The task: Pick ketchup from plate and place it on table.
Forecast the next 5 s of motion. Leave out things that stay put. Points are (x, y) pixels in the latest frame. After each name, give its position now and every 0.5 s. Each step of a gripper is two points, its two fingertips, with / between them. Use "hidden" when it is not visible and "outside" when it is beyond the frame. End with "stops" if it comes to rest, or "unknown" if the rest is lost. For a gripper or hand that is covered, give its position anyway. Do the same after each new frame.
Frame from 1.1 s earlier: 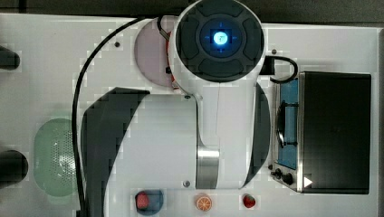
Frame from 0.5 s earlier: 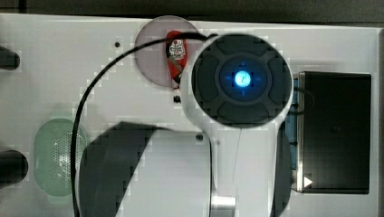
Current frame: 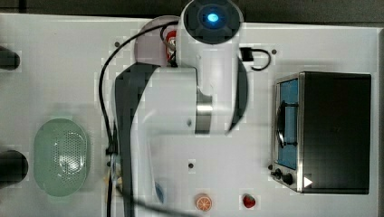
red ketchup bottle: (176, 58) (176, 58) (176, 58) hidden hidden hidden hidden (187, 59) hidden hidden hidden
gripper: (210, 97)/(182, 77) (202, 96)/(176, 87) (199, 81)/(173, 74) (198, 67)/(174, 63) (190, 64)/(167, 61) (188, 61)/(171, 58) (192, 61)/(176, 59) (200, 61)/(180, 57) (232, 63)/(206, 54) (235, 114)/(213, 105) (216, 138)/(199, 131)

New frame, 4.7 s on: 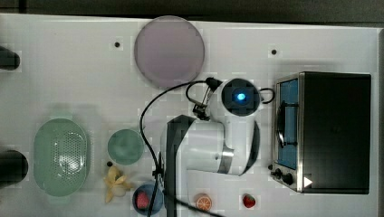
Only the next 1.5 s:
gripper: (225, 125)/(206, 117) (214, 139)/(196, 132) (217, 132)/(193, 123) (226, 110)/(199, 94)

